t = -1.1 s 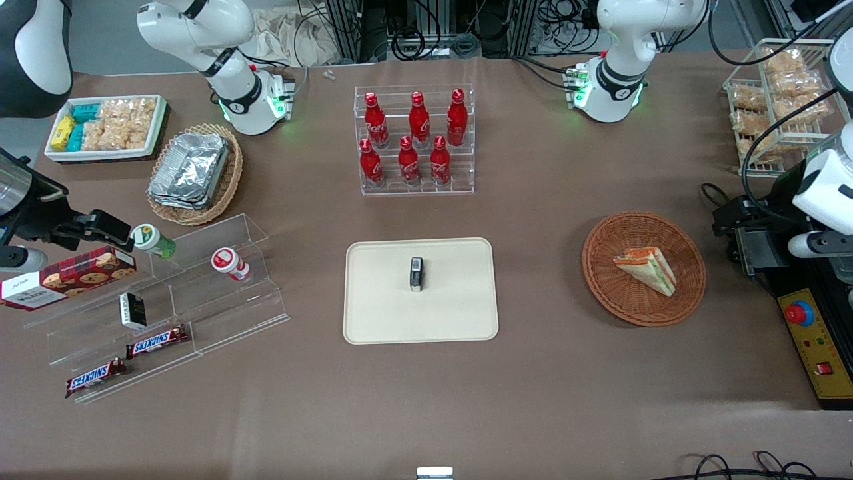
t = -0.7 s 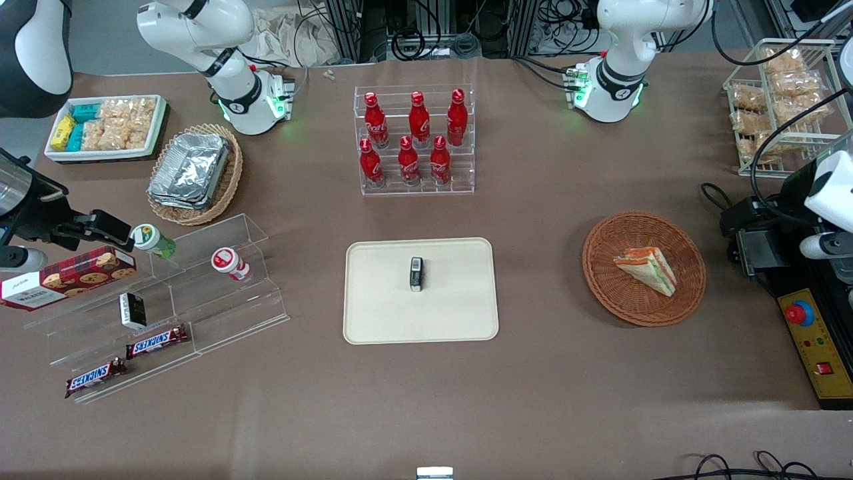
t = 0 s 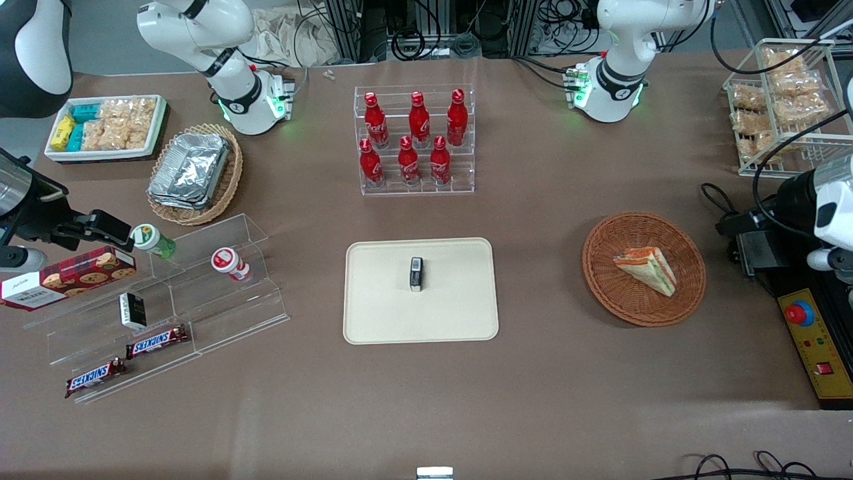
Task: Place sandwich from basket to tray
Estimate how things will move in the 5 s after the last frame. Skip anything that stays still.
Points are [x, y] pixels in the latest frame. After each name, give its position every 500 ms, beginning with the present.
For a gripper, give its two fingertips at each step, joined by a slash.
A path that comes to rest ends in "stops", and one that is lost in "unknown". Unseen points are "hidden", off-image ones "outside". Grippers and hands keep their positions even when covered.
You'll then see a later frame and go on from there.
triangular sandwich: [648, 269] [648, 269] [648, 269] [648, 269] [648, 269] [648, 269] [648, 269] [648, 269] [658, 263] [668, 234] [634, 216]
gripper: [720, 231]/[760, 213] [695, 251]/[719, 225] [665, 262]/[681, 230] [656, 269]/[670, 237] [654, 273]/[666, 242] [650, 273]/[662, 242] [646, 275]/[658, 245] [647, 267]/[652, 256] [656, 259]/[659, 253] [705, 213]/[710, 208] [623, 200]/[632, 198]

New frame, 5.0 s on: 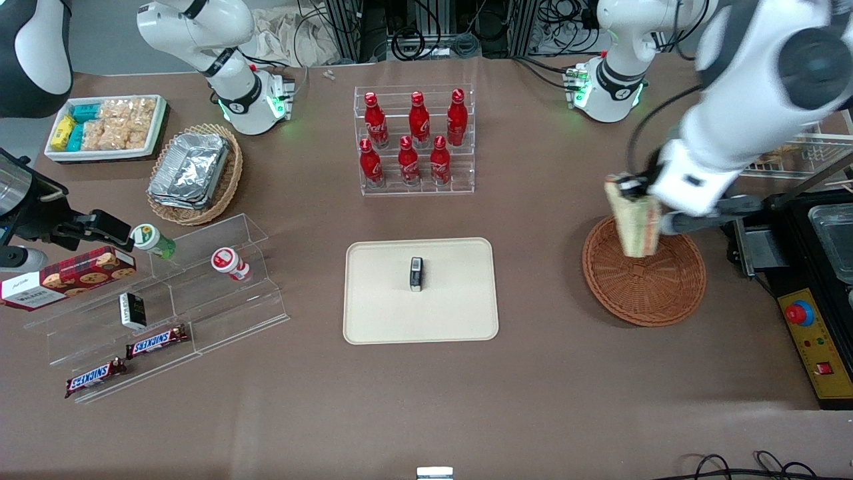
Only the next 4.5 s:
triangular sandwich: [634, 216] [512, 257] [476, 277] stops
gripper: [623, 200]/[632, 198] [508, 237]/[515, 236] [469, 261]/[476, 260] [466, 266]/[472, 265] [467, 271]/[483, 269] [459, 276]/[495, 270] [484, 278]/[525, 269] [540, 289]/[584, 275] [627, 265]/[675, 256] [681, 240]/[731, 235]

